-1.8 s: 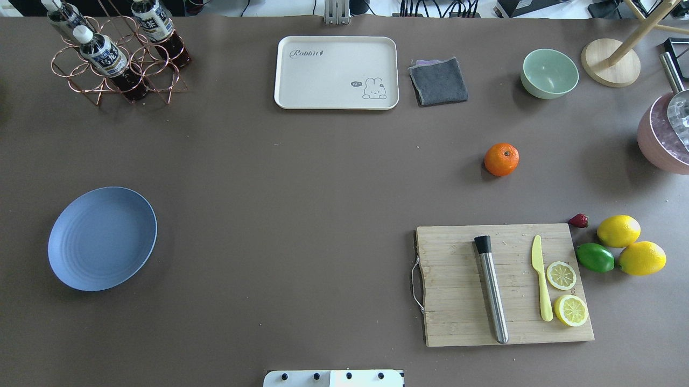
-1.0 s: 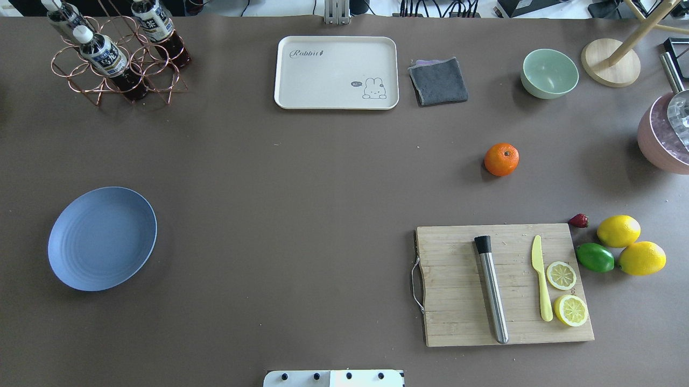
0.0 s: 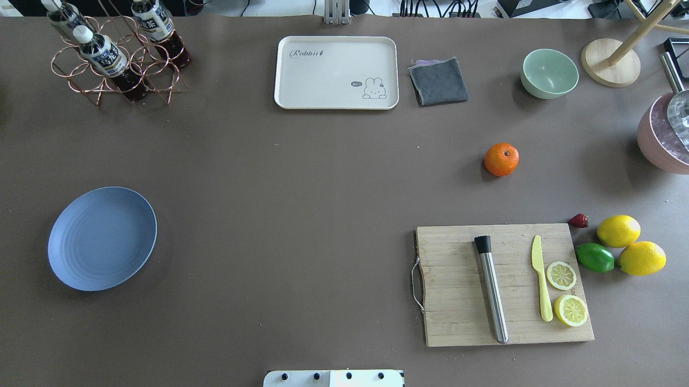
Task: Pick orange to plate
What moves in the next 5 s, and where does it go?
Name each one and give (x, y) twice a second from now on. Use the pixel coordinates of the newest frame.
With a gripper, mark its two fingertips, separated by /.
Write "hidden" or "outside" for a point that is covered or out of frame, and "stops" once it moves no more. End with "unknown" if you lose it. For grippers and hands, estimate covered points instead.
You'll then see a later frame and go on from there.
blue plate: (102, 239) (102, 239) (102, 239) (102, 239) (102, 239) (102, 239) (102, 239) (104, 239) (118, 238) (168, 206) (261, 186)
robot's left gripper: outside outside outside outside (7, 187)/(39, 194) (38, 214)/(66, 220) (49, 223)/(71, 229) (61, 230)/(73, 234) (71, 234)/(72, 234) (122, 202)/(123, 202) (210, 175)/(211, 175)

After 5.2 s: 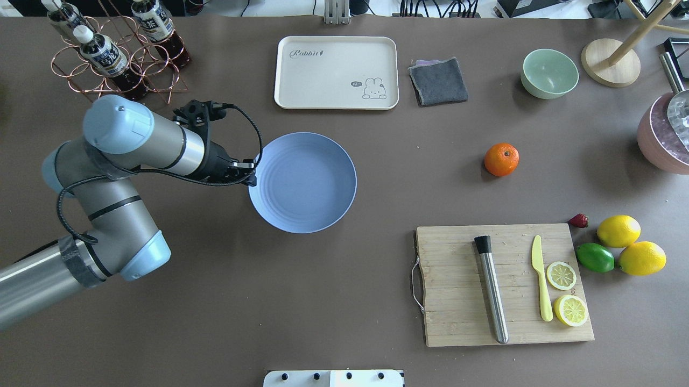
blue plate: (303, 183) (331, 198) (336, 204) stops
orange: (502, 159) (502, 159) (502, 159) (502, 159) (502, 159) (502, 159) (502, 159) (502, 159) (474, 158) (434, 157) (373, 180)
robot's left gripper: (251, 183)/(252, 183) (287, 202)/(288, 202) (279, 201)/(292, 200) (221, 162)/(256, 161) (99, 112)/(139, 118) outside outside outside outside outside outside
robot's right gripper: outside outside (673, 139)/outside (592, 129)/(634, 130) (531, 133)/(571, 136) (501, 138)/(539, 140) (487, 152)/(524, 152) (483, 163)/(520, 161) (478, 162)/(508, 162) (428, 155)/(458, 161) (355, 177)/(385, 187)

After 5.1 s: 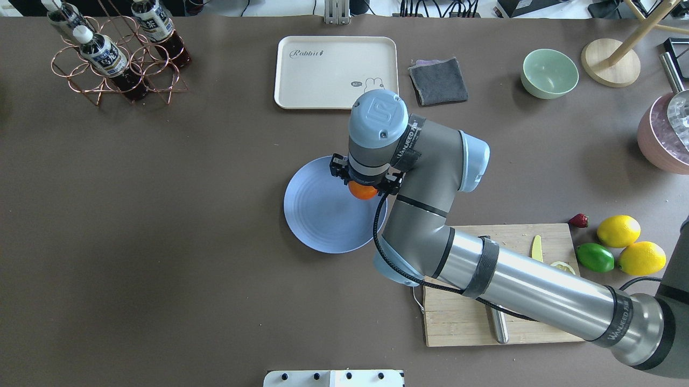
orange: (364, 184) (341, 205) stops
robot's right gripper: (349, 182)/(379, 191) (325, 204)/(355, 213) (320, 204)/(354, 214) (344, 162)/(384, 173) (478, 121)/(519, 121) (627, 121)/(668, 113) outside outside outside outside outside

